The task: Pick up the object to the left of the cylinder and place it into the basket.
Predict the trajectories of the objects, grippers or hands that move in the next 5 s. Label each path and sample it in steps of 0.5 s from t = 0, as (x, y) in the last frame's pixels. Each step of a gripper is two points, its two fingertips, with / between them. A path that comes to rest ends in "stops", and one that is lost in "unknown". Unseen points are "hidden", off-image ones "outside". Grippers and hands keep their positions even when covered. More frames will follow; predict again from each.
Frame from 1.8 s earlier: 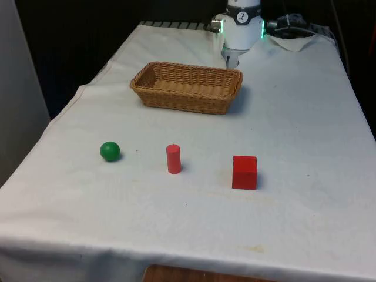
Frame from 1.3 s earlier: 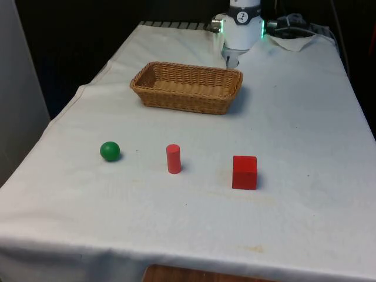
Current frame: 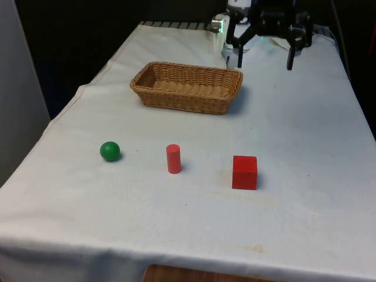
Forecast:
red cube: (245, 172) (245, 172) (245, 172) (245, 172) (245, 172) (246, 171) (247, 168) (248, 166) (247, 152) (241, 135) (237, 114)
black two-finger gripper: (240, 67)/(289, 69) (236, 97)/(284, 100) (232, 120)/(280, 125) (231, 143)/(278, 149) (227, 159)/(273, 164) (227, 164)/(269, 169) (230, 166)/(266, 170) (233, 168)/(263, 171) (232, 155)/(261, 158) (227, 139)/(256, 140) (223, 118)/(251, 119)

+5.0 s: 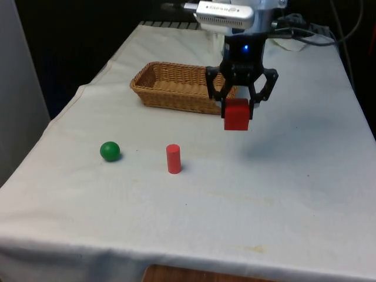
red cube: (237, 114) (234, 104) (232, 93) (227, 84) (220, 78) (211, 72) (204, 70) (198, 72) (191, 75) (188, 78) (187, 80)
black two-finger gripper: (223, 118)/(251, 119) (221, 107)/(248, 108) (219, 96)/(245, 97) (215, 87)/(240, 87) (208, 81)/(233, 80) (200, 75)/(224, 73) (193, 74)/(215, 71) (188, 75)/(210, 73) (180, 79)/(202, 78) (177, 80)/(198, 80) (176, 82)/(196, 82)

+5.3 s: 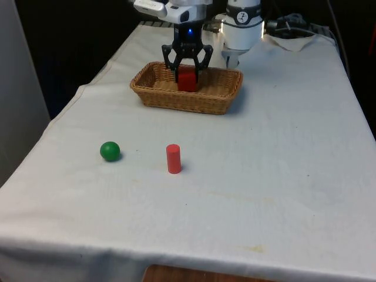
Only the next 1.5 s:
black two-finger gripper: (177, 82)/(197, 82) (170, 79)/(203, 79) (171, 76)/(204, 75) (171, 73)/(206, 71)

